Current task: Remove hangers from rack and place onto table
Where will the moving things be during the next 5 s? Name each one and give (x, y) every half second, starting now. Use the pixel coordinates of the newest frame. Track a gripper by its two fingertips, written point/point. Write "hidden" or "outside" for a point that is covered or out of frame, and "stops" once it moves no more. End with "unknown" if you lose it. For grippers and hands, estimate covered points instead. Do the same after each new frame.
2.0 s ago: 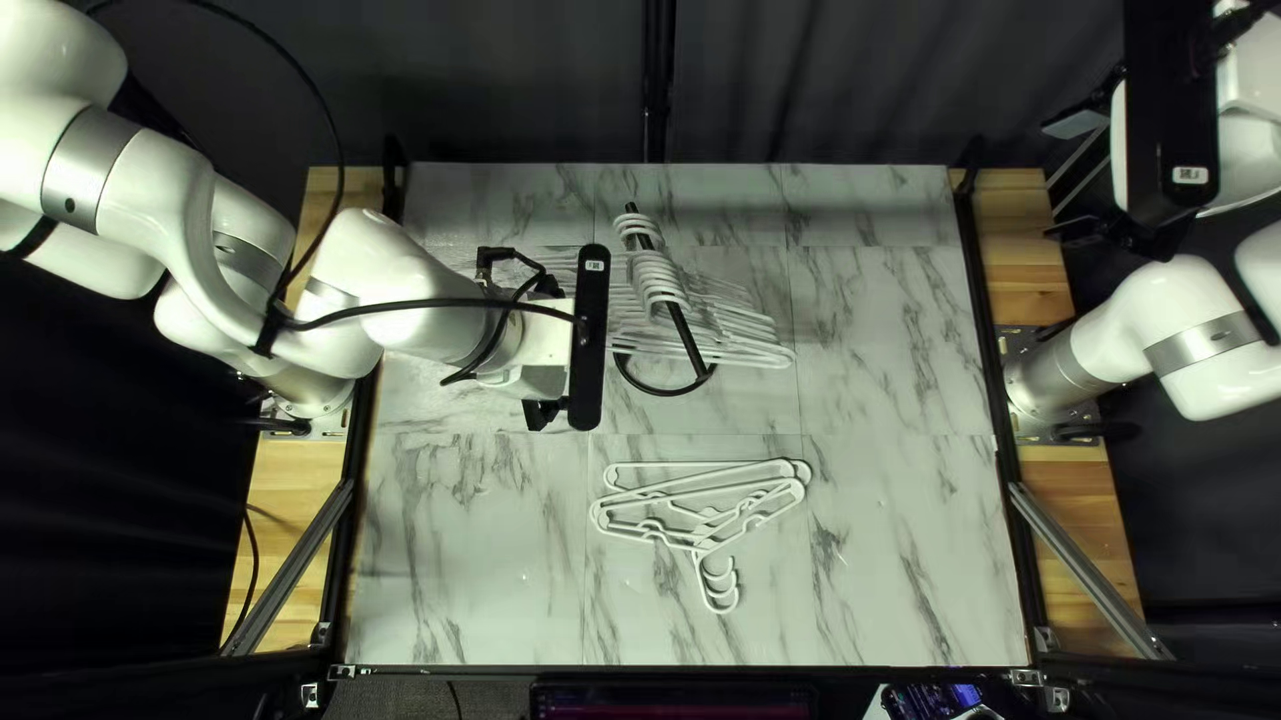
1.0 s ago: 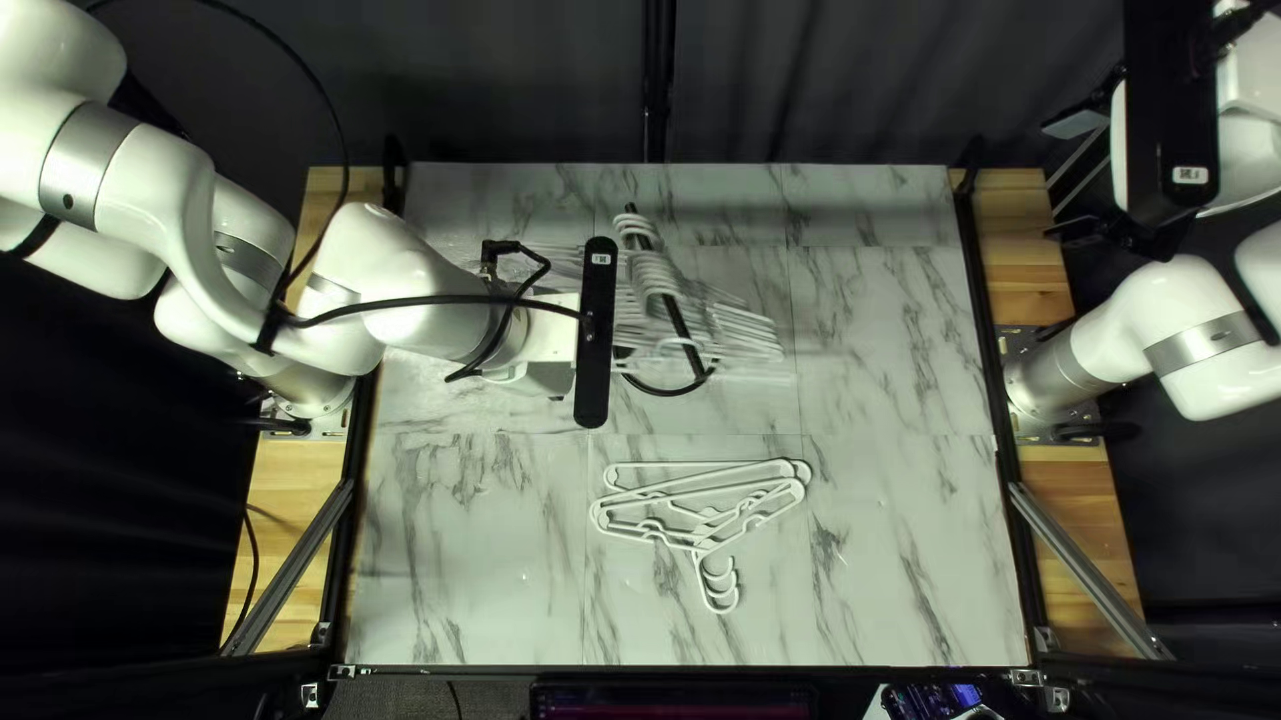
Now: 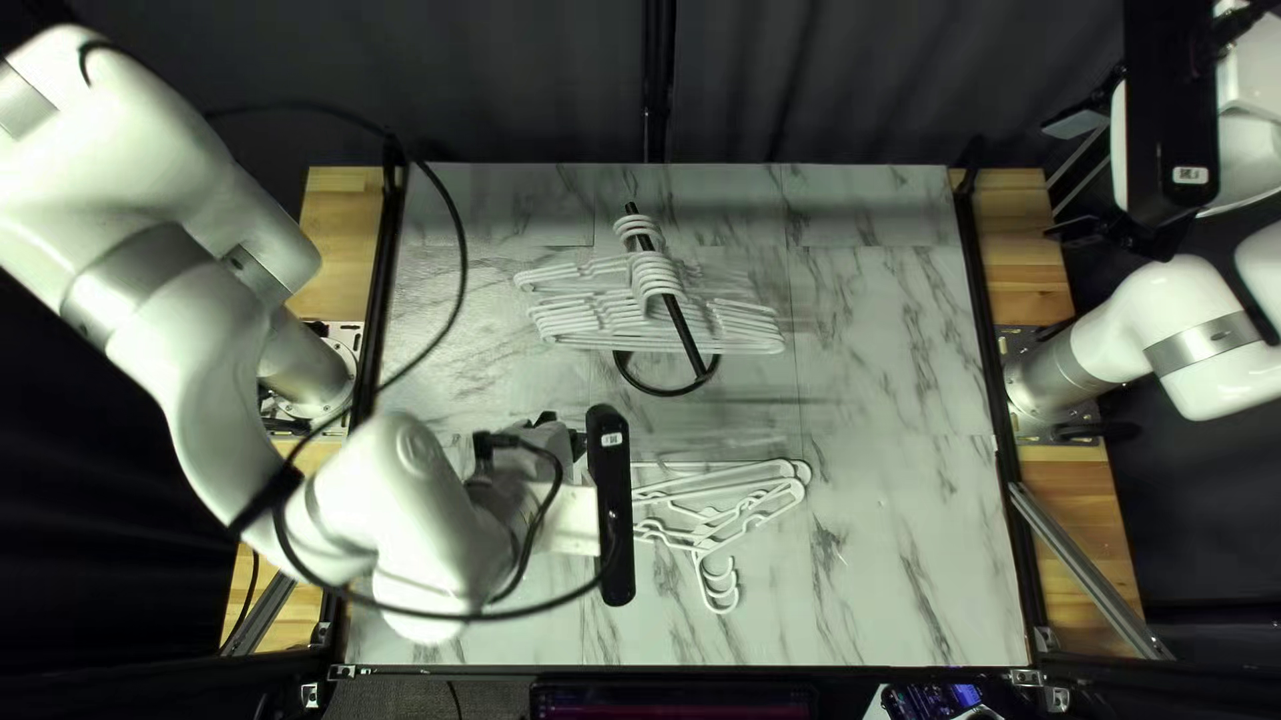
white plastic hanger: (670, 440) (663, 432) (670, 475) (678, 508) (692, 518) (701, 519) (703, 520) (706, 543) (714, 557) stops
left gripper: (578, 438)/(580, 448) (573, 438)/(575, 448) (584, 478)/(587, 486) (595, 509)/(599, 517) (612, 520)/(615, 528) (624, 517)/(626, 525) (631, 509)/(633, 520) (636, 506)/(638, 535) (637, 504)/(640, 543) (600, 529)/(616, 592) (573, 392)/(594, 500)

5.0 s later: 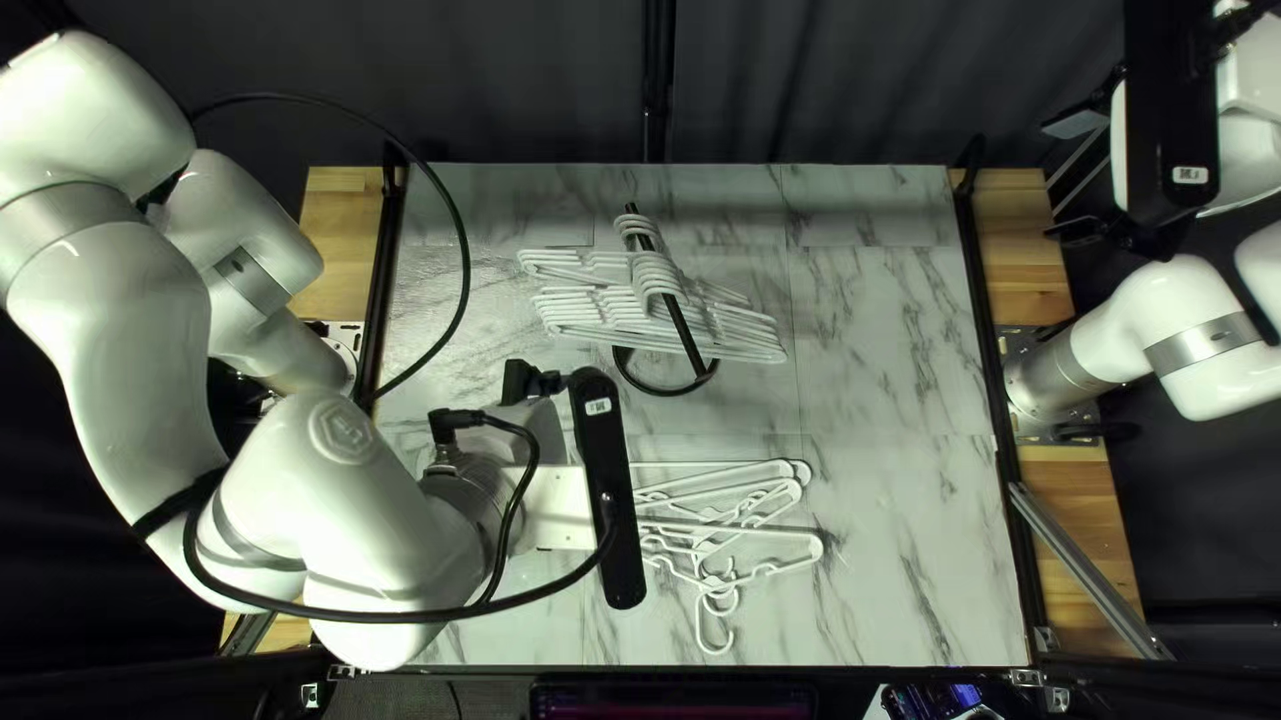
left gripper: (570, 380)/(592, 492) (562, 363)/(582, 474) (551, 176)/(582, 287) (520, 52)/(558, 141) (465, 7)/(501, 49) (474, 0)/(506, 69) (516, 10)/(538, 114) (542, 20)/(553, 142) (546, 34)/(545, 152) (550, 44)/(552, 162) (550, 44)/(552, 162)

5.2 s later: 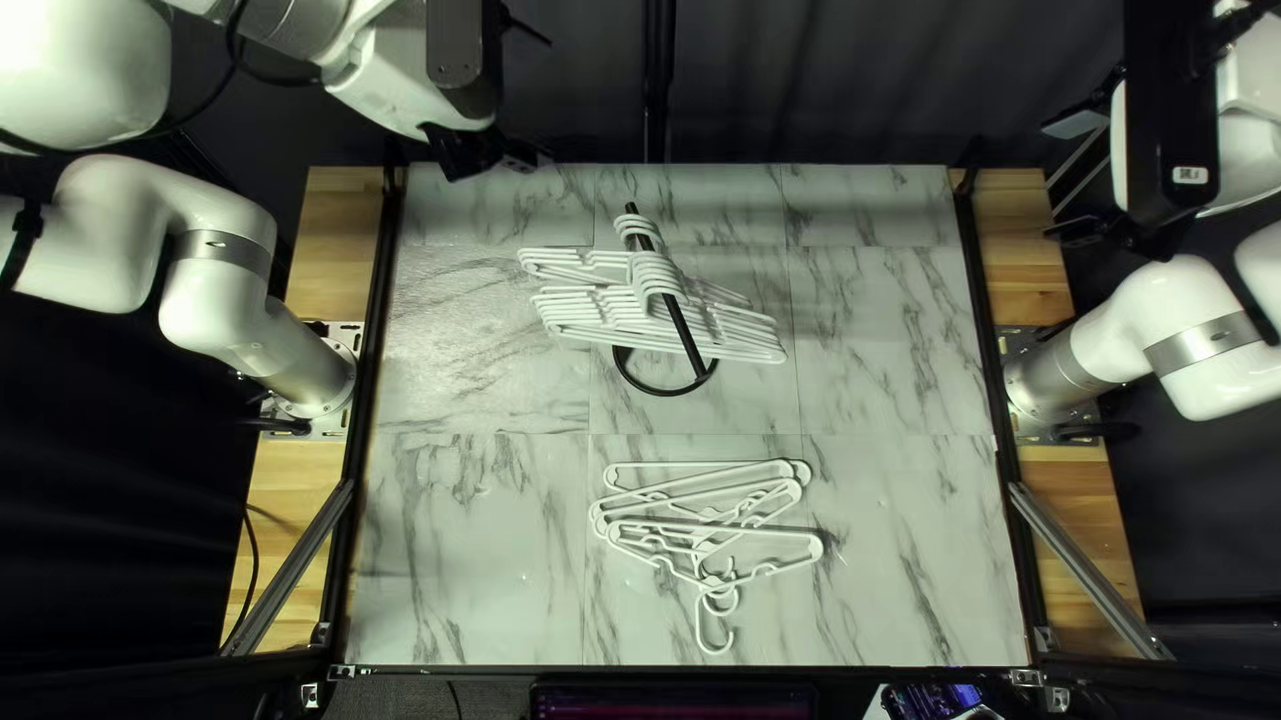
right gripper: (1045, 128)/(1045, 234) (949, 191)/(952, 290) (851, 272)/(845, 366) (820, 286)/(802, 380) (801, 284)/(779, 378) (787, 297)/(768, 388) (769, 317)/(750, 399) (756, 337)/(746, 382) (751, 354)/(749, 364) stops

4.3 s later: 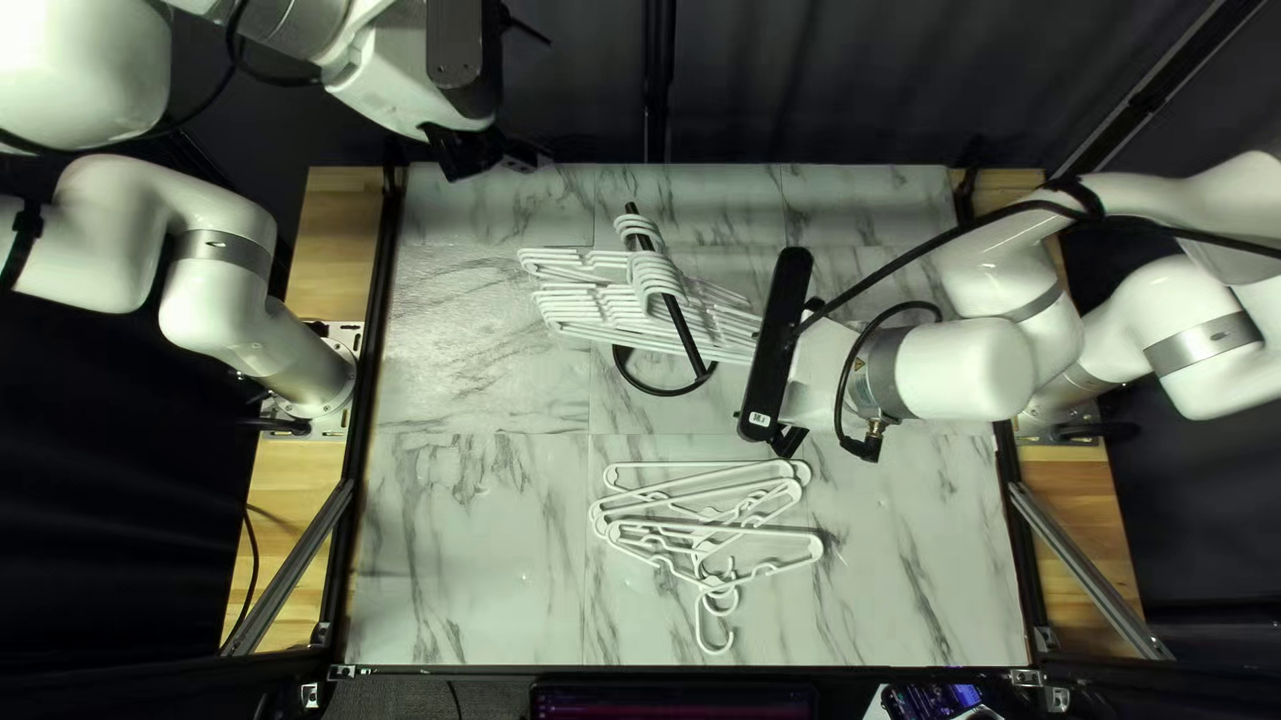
white plastic hanger: (665, 332) (665, 332) (665, 332) (668, 378) (671, 424) (681, 475) (677, 489) (667, 494) (668, 501) (684, 507) (683, 524)
right gripper: (753, 354)/(751, 364) (748, 353)/(746, 363) (743, 352)/(741, 362) (753, 388)/(752, 399) (764, 424)/(764, 435) (771, 457)/(772, 468) (754, 477)/(755, 487) (746, 488)/(745, 499) (751, 492)/(749, 503) (766, 491)/(762, 501) (762, 498)/(758, 506)

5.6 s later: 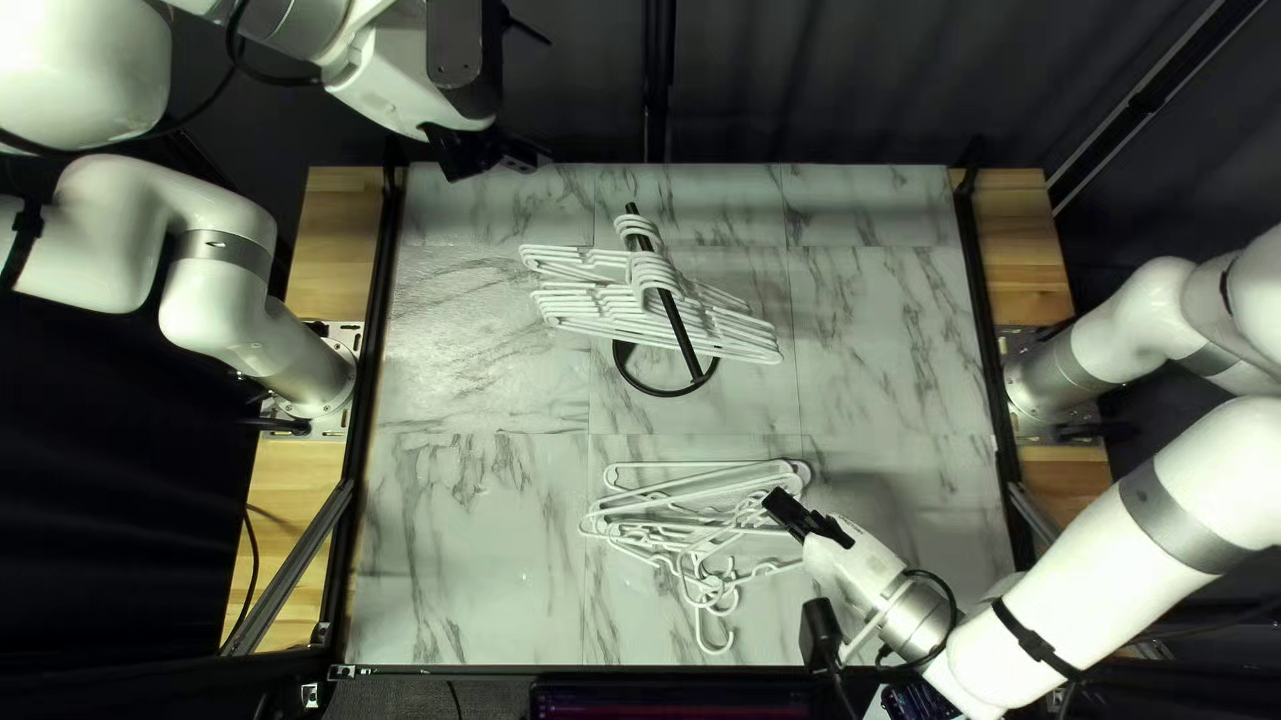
right gripper: (771, 496)/(767, 504) (761, 504)/(757, 512) (762, 507)/(758, 515) (769, 509)/(765, 522) (771, 506)/(765, 542) (771, 506)/(766, 559) (775, 496)/(775, 560) (777, 490)/(778, 560) (779, 486)/(780, 561) (794, 474)/(801, 556) (839, 431)/(849, 524)

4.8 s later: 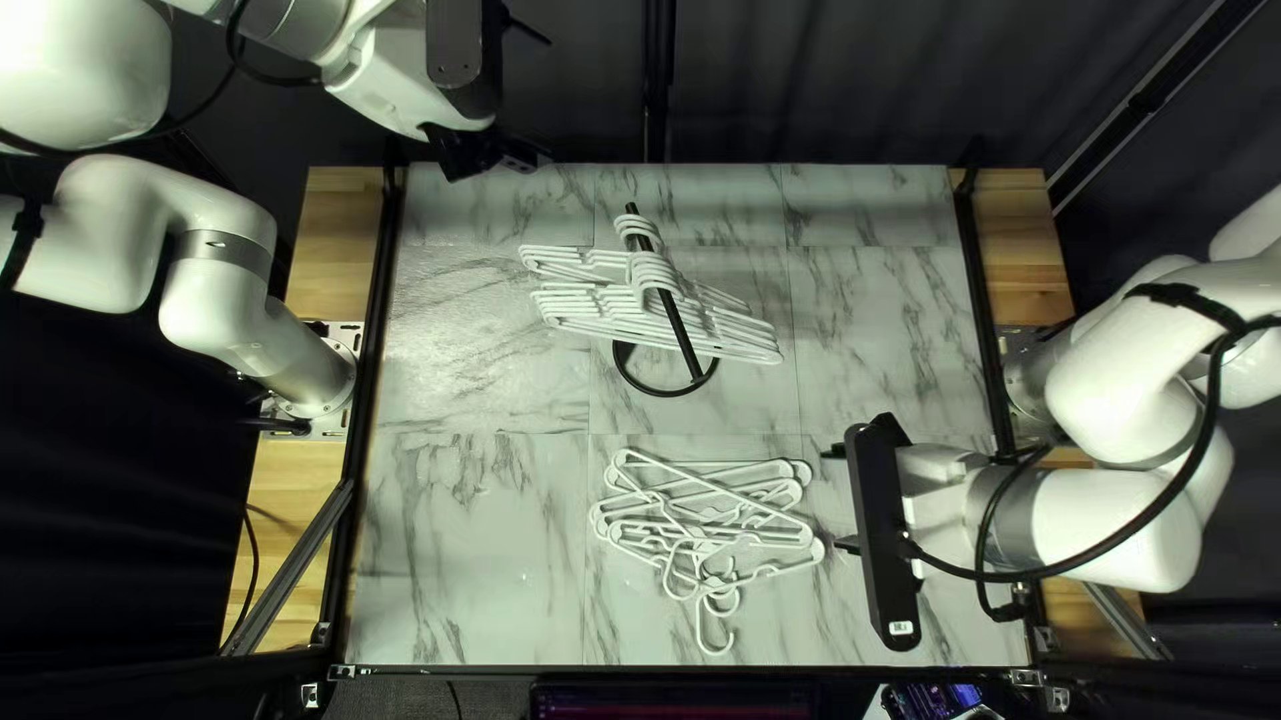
right gripper: (821, 454)/(833, 544) (878, 379)/(884, 479) (923, 246)/(919, 345) (968, 113)/(954, 211) (959, 79)/(941, 180) (936, 69)/(917, 175) (914, 67)/(896, 174) (892, 75)/(879, 180) (873, 82)/(862, 186) stops

